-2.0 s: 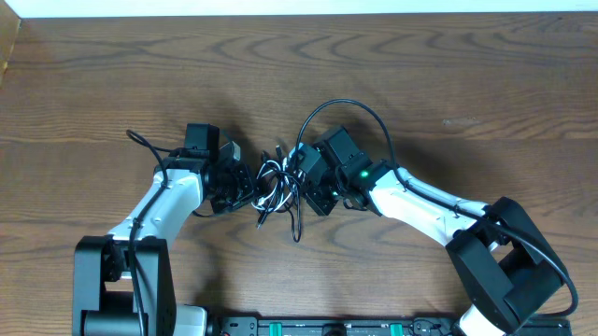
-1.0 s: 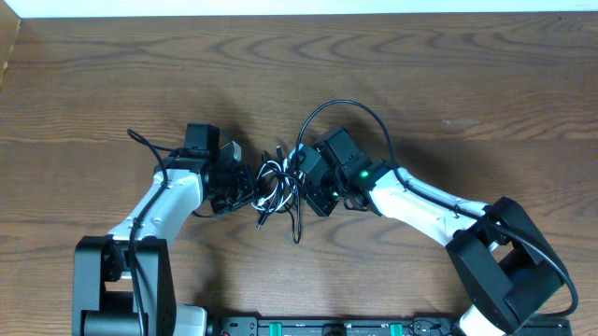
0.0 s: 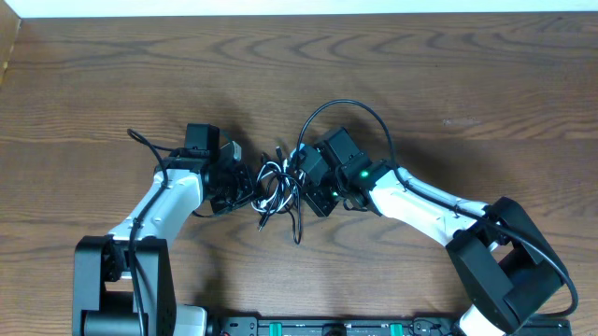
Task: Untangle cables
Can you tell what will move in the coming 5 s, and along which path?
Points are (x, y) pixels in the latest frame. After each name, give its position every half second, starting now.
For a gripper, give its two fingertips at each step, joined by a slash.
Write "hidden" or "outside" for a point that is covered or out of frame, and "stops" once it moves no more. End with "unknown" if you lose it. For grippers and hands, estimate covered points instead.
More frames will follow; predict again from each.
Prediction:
black cable: (279, 190) (274, 189) (270, 191) (272, 189) (277, 185) (275, 183) (270, 182) (266, 180) (263, 181) (266, 178) (280, 196)
white cable: (274, 188) (270, 186) (269, 187) (271, 186) (276, 183) (277, 179) (272, 175) (269, 175) (266, 175) (270, 175) (280, 188)
robot's right gripper: (301, 195)/(301, 195) (289, 194)/(289, 194) (280, 189)/(280, 189) (298, 200)/(298, 200) (294, 185)/(294, 185) (287, 181)/(287, 181) (276, 176)/(276, 176) (276, 176)/(276, 176) (264, 176)/(264, 176) (272, 169)/(272, 169) (291, 184)/(291, 184)

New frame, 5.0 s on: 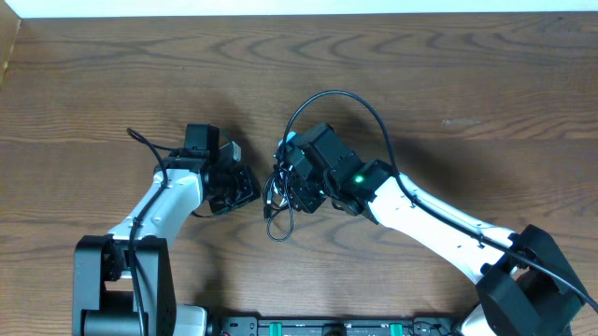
black cable: (280, 196) (280, 206) (276, 199) (286, 194) (284, 197) (286, 199) (296, 199) (294, 196) (294, 196) (294, 196) (304, 199)
white cable: (280, 188) (282, 195) (279, 192) (289, 189) (287, 189) (289, 191) (301, 194) (302, 192) (302, 193) (302, 195) (310, 192)
robot's right gripper: (291, 184)/(291, 184) (286, 202)/(286, 202) (276, 193)/(276, 193) (281, 187)/(281, 187) (288, 187)/(288, 187) (293, 196)/(293, 196) (303, 211)/(304, 210) (340, 214)/(348, 211) (301, 177)/(316, 166) (280, 184)/(296, 168) (289, 180)/(289, 180)

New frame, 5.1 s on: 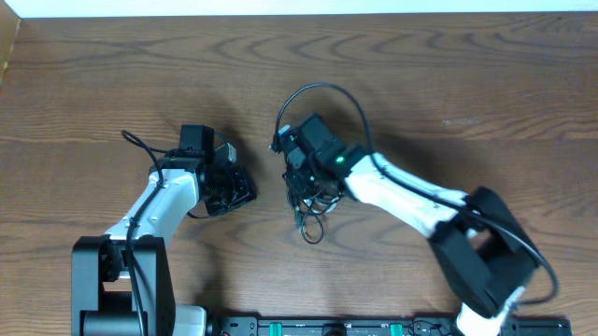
black cable: (306, 200) (318, 205) (322, 206) (318, 204) (320, 202) (323, 196) stops
robot's left gripper: (253, 197)/(255, 196) (267, 195)/(268, 194) (286, 194)/(288, 196) (286, 187)/(288, 192) (282, 187)/(287, 195) (280, 177)/(286, 172) (293, 200)/(297, 183) (304, 190)/(307, 172) (306, 183)/(307, 177) (307, 194)/(310, 171) (309, 184)/(310, 182)
robot's right gripper: (289, 176)/(289, 176) (301, 180)/(301, 180) (308, 192)/(308, 192) (301, 190)/(301, 190) (306, 183)/(306, 183) (310, 176)/(310, 176) stops

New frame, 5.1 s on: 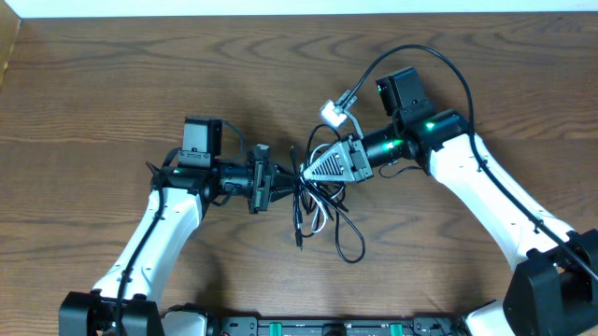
black cable: (321, 195) (316, 212) (306, 213) (317, 205) (317, 205) (316, 205) (314, 207) (312, 209) (310, 210) (307, 214) (303, 218)
white cable: (319, 189) (313, 203) (304, 204) (311, 200) (311, 200) (310, 200) (308, 202) (304, 206) (302, 209) (300, 212) (297, 215)
robot's left gripper: (308, 183)/(308, 181) (292, 178)/(292, 177) (292, 188)/(293, 187) (298, 189)/(299, 188) (295, 190)/(296, 188) (295, 193)/(295, 192) (293, 205)/(294, 204) (294, 206)/(295, 204) (293, 205)/(293, 204) (293, 205)/(294, 204) (291, 206)/(295, 199)
robot's right gripper: (306, 174)/(306, 174) (300, 195)/(300, 195) (282, 204)/(298, 195) (302, 191)/(323, 186) (329, 192)/(351, 194) (337, 217)/(337, 217) (303, 204)/(303, 204) (309, 202)/(309, 202) (324, 200)/(324, 200) (300, 211)/(300, 211) (311, 209)/(311, 209)

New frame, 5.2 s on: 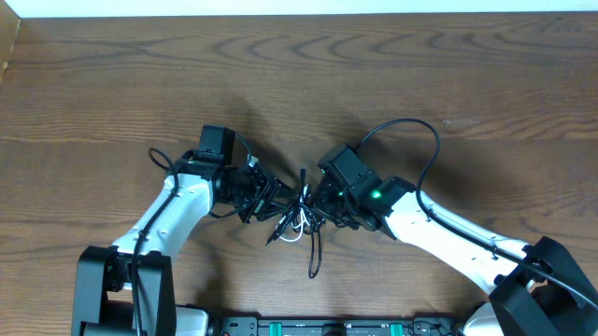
black cable: (302, 219) (299, 219) (298, 219) (296, 218) (296, 218) (313, 219) (318, 218) (317, 217) (318, 227) (318, 230) (311, 229)
white cable: (296, 217) (293, 217) (293, 215) (292, 214) (288, 214) (306, 221) (312, 220) (312, 218) (311, 227) (309, 229) (305, 226)
robot's left gripper: (288, 206)/(296, 194) (283, 201)/(292, 189) (292, 209)/(298, 201) (294, 204)/(296, 202) (292, 198)/(294, 196) (297, 214)/(299, 212) (297, 211)/(299, 209) (299, 204)/(301, 202) (305, 209)/(307, 208) (303, 206)/(304, 203) (303, 198)/(304, 196)
robot's right gripper: (316, 206)/(316, 206) (309, 208)/(309, 208) (309, 208)/(309, 208) (309, 208)/(309, 208) (303, 204)/(303, 204) (300, 198)/(300, 198) (330, 183)/(348, 187) (323, 227)/(340, 212) (320, 235)/(329, 218) (318, 226)/(321, 220) (311, 220)/(313, 215)

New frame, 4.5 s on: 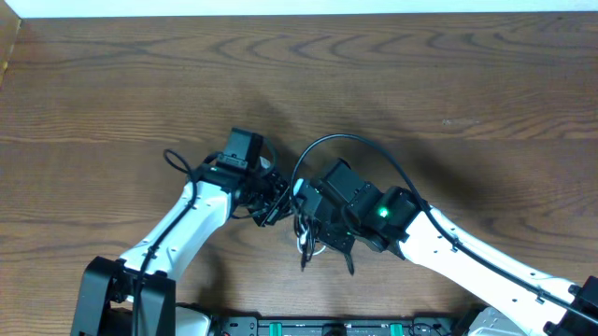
black cable: (318, 230) (311, 229) (308, 230) (310, 230) (315, 227) (318, 226) (319, 226) (320, 227) (321, 222) (322, 217) (323, 211)
white cable: (309, 229) (305, 226) (303, 226) (305, 228) (309, 223) (311, 222) (311, 222) (314, 224) (316, 220) (317, 216) (319, 210)
robot's left gripper: (303, 206)/(304, 203) (303, 198)/(304, 196) (304, 200)/(306, 198) (311, 202)/(312, 200) (310, 200)/(311, 198) (311, 201)/(313, 199) (311, 202)/(312, 199) (313, 202)/(314, 199) (314, 202)/(315, 200) (313, 202)/(314, 199) (296, 202)/(314, 175)
robot's right gripper: (318, 226)/(321, 220) (311, 220)/(313, 215) (319, 223)/(326, 212) (311, 219)/(319, 208) (305, 195)/(313, 186) (340, 219)/(350, 208) (331, 220)/(340, 208) (327, 218)/(334, 207) (329, 217)/(334, 209) (330, 214)/(330, 214) (336, 203)/(336, 203)

